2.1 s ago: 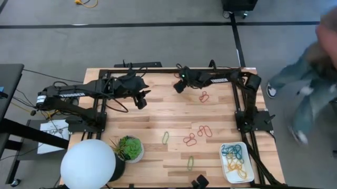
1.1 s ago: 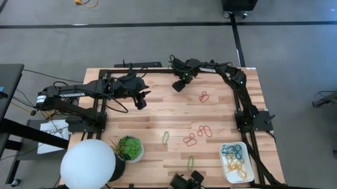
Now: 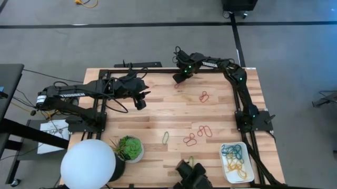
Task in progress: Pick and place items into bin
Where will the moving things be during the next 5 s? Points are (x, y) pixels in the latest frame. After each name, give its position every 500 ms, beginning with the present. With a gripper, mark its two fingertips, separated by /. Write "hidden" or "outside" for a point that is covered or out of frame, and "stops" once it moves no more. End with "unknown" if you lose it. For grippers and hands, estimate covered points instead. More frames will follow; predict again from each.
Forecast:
red rubber band: (179, 84) (180, 83) (180, 83) (180, 83) hidden (200, 109) hidden hidden (238, 165) (238, 167) (239, 169)
robot's left gripper: (149, 88)/(150, 91) (149, 88)/(150, 91) (149, 88)/(150, 91) (149, 88)/(150, 92) (148, 89)/(149, 92) (147, 89)/(149, 93) (147, 95)/(148, 99) (150, 98)/(151, 101) (150, 101)/(151, 104) stops
robot's right gripper: (180, 81)/(183, 79) (182, 79)/(185, 78) (184, 80)/(185, 79) (184, 79)/(185, 79) (190, 86)/(190, 86) (205, 108)/(205, 108) (230, 144)/(230, 144) (243, 165)/(243, 165) (250, 168)/(250, 168) (243, 168)/(245, 166) (221, 154)/(221, 152)

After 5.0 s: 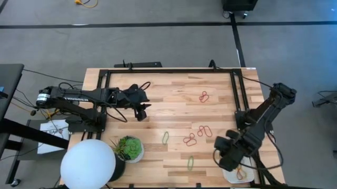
red rubber band: (204, 97) (204, 97) hidden hidden (204, 97) (204, 99) hidden (232, 152) (237, 162) (234, 165) hidden
robot's right gripper: (221, 154)/(221, 152) (203, 127)/(204, 125) (201, 104)/(203, 103) (203, 97)/(206, 95) (200, 98)/(203, 95) (200, 100)/(201, 99) (212, 115)/(212, 115) (237, 153)/(237, 153) (245, 167)/(246, 166) (238, 163)/(239, 161) (209, 134)/(210, 132)

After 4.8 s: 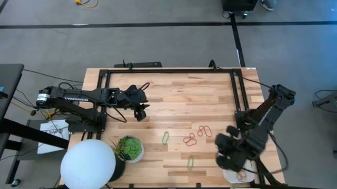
red rubber band: (205, 131) (205, 131) (205, 131) (205, 131) (205, 132) hidden hidden (231, 170) (235, 173) hidden (236, 175)
robot's right gripper: (217, 147)/(218, 145) (207, 125)/(208, 123) (203, 126)/(205, 124) (203, 128)/(206, 124) (203, 130)/(204, 127) (204, 139)/(204, 139) (231, 164)/(231, 164) (241, 167)/(241, 167) (239, 170)/(240, 168) (233, 170)/(234, 168) (203, 140)/(204, 138)

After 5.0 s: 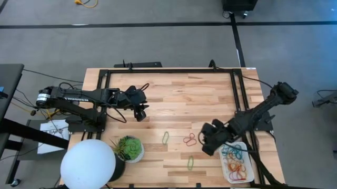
robot's right gripper: (203, 140)/(204, 138) (197, 133)/(198, 131) (195, 136)/(196, 134) (192, 139)/(193, 137) (191, 139)/(192, 138) (193, 141)/(194, 139) (192, 140)/(193, 138) (189, 140)/(191, 138) stops

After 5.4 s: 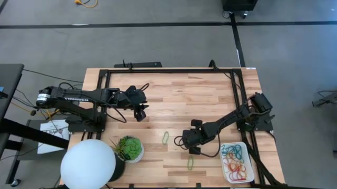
robot's left gripper: (147, 102)/(148, 106) (147, 102)/(148, 106) (147, 102)/(148, 106) (147, 102)/(148, 106) (147, 102)/(148, 106) (147, 102)/(148, 106) (147, 102)/(148, 106) (147, 102)/(148, 106) (149, 101)/(149, 105) (149, 101)/(150, 105) (153, 99)/(154, 103)
robot's right gripper: (190, 139)/(191, 137) (192, 140)/(192, 139) (224, 150)/(224, 150) (244, 161)/(244, 161) (241, 161)/(241, 160) (209, 151)/(209, 148) (181, 138)/(181, 135) (170, 137)/(170, 135) (166, 139)/(165, 137) (173, 138)/(172, 136) (193, 154)/(192, 151)

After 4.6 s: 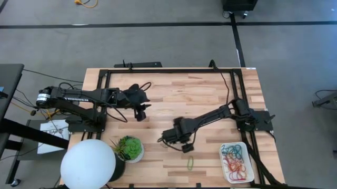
robot's left gripper: (150, 101)/(151, 105) (153, 100)/(154, 103) (154, 101)/(155, 105) (157, 103)/(158, 107) (158, 109)/(159, 113) (160, 115)/(161, 119) (162, 117)/(162, 121) (163, 118)/(164, 121) (164, 119)/(164, 123) (163, 123)/(163, 127) (163, 126)/(163, 130)
robot's right gripper: (181, 138)/(181, 136) (192, 155)/(192, 152) (191, 159)/(191, 156) (187, 157)/(187, 155) (190, 160)/(190, 158) (190, 160)/(191, 158) (190, 158)/(191, 156) (193, 157)/(193, 155) (195, 159)/(196, 157) (194, 165)/(195, 163) (194, 167)/(195, 165)

